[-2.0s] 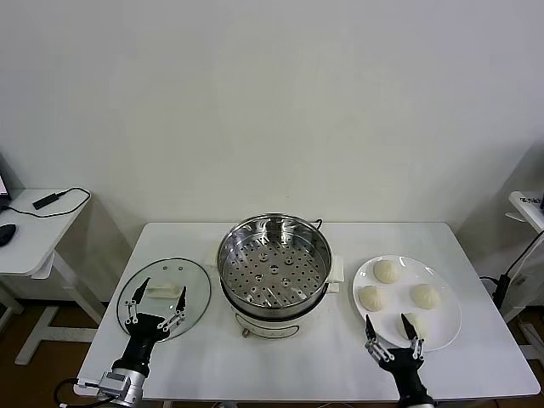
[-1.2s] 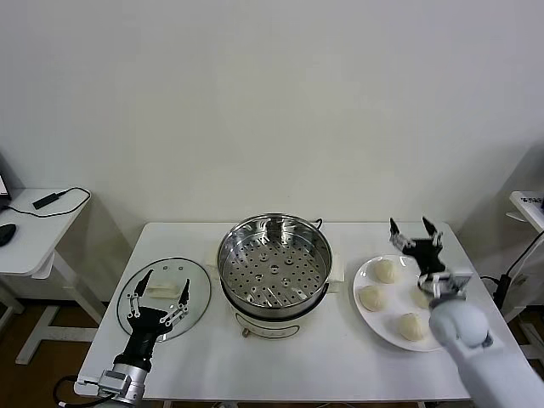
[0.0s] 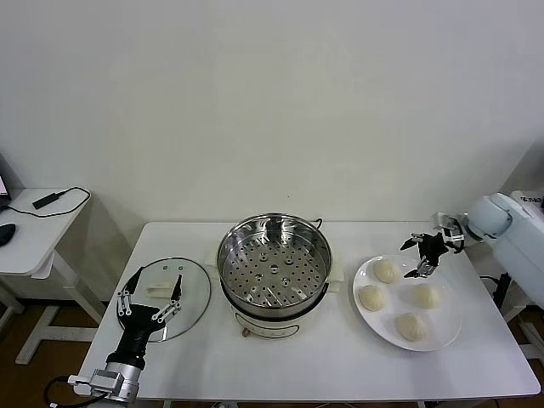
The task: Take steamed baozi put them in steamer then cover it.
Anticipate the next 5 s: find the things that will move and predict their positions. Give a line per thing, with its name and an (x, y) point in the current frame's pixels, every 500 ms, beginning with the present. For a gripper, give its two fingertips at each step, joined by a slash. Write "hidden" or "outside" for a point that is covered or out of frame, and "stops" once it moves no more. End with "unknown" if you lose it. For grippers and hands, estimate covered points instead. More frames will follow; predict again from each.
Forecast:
white baozi: (387, 271) (387, 271) (383, 270) (383, 264) (364, 219) (315, 226) (283, 233) (277, 243) stops
robot's right gripper: (406, 250)/(409, 278) (395, 254)/(401, 281) (385, 258)/(392, 280) (386, 252)/(393, 272) (353, 207)/(369, 226) (296, 213)/(317, 223) (274, 233)/(296, 240) (268, 240)/(293, 246) (267, 235)/(297, 246) (327, 212)/(348, 237) (376, 258)/(389, 287)

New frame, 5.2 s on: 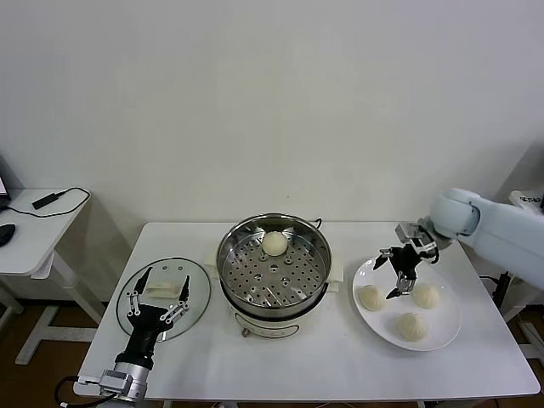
white baozi: (372, 298) (372, 298) (372, 298) (372, 297) (365, 261) (321, 251) (267, 251) (252, 257) (246, 265) stops
robot's left gripper: (149, 268)/(188, 276) (148, 268)/(187, 276) (147, 268)/(186, 277) (146, 269)/(185, 277) (149, 265)/(189, 274) (149, 262)/(188, 271) (146, 259)/(187, 268) (142, 258)/(183, 267) (141, 258)/(182, 267) (146, 255)/(187, 264) (148, 256)/(189, 265)
robot's right gripper: (380, 269)/(392, 298) (379, 278)/(387, 306) (375, 283)/(383, 310) (375, 286)/(381, 308) (372, 249)/(380, 270) (311, 218)/(321, 239) (263, 235)/(272, 256) (246, 249)/(255, 269) (246, 249)/(258, 276) (283, 227)/(299, 256) (388, 242)/(406, 273)

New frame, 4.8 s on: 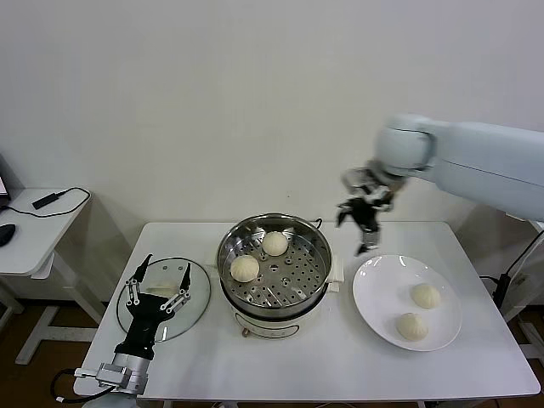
white baozi: (412, 326) (412, 326) (412, 326) (411, 326) (409, 311) (365, 253) (325, 256) (290, 277) (277, 287) stops
robot's right gripper: (350, 226)/(368, 256) (416, 274)/(433, 306) (414, 302)/(430, 334) (409, 311)/(422, 340) (408, 305)/(418, 328) (362, 238)/(379, 258) (288, 242)/(312, 251) (269, 276)/(294, 275) (270, 290)/(297, 286) (269, 291)/(302, 285) (290, 244)/(324, 254)

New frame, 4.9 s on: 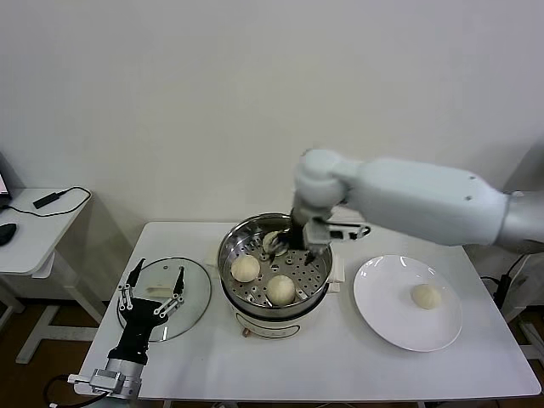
white baozi: (426, 296) (426, 296) (426, 296) (426, 296) (425, 289) (424, 282) (378, 234) (323, 232) (299, 247) (300, 256) (304, 258)
robot's right gripper: (278, 258)/(313, 262) (374, 220)/(396, 246) (428, 251)/(441, 280) (432, 274)/(443, 303) (426, 282)/(436, 308) (427, 278)/(436, 299) (385, 223)/(394, 242) (315, 215)/(326, 235) (297, 239)/(308, 257) (304, 246)/(315, 264) (303, 244)/(318, 268)

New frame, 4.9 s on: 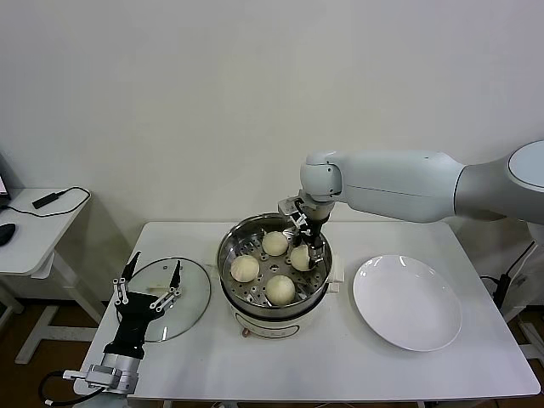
robot's left gripper: (137, 253)/(179, 261) (140, 251)/(182, 260) (148, 245)/(189, 257) (157, 245)/(194, 261) (161, 262)/(186, 282) (164, 278)/(176, 298) (160, 273)/(167, 293) (158, 271)/(164, 290) (163, 265)/(168, 284) (164, 265)/(168, 281) (165, 272)/(166, 276)
robot's right gripper: (303, 244)/(317, 267) (297, 240)/(313, 267) (271, 201)/(275, 233) (324, 130)/(297, 156) (408, 163)/(371, 171) (430, 217)/(392, 219) (432, 244)/(395, 245) (435, 253)/(398, 253) (437, 254)/(399, 255) (440, 252)/(402, 252) (439, 250)/(401, 251)

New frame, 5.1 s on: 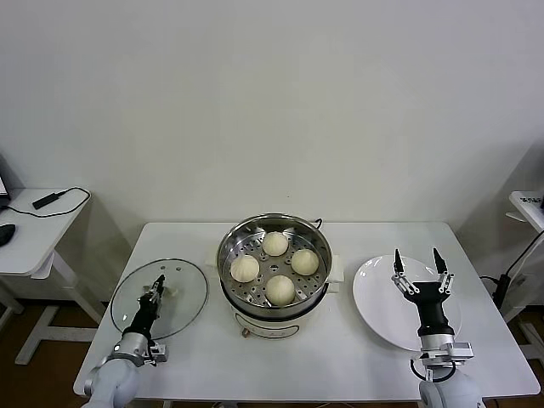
glass lid with white handle: (159, 299) (178, 276) (197, 254) (219, 237) (251, 246) (282, 255) (279, 258) (275, 259) stops
robot's left gripper: (164, 273)/(165, 276) (153, 260)/(154, 263) (157, 216)/(160, 219) (214, 202)/(217, 205) (269, 219)/(271, 222) (284, 222)/(284, 226) (286, 227)/(286, 230) (283, 228)/(283, 231) stops

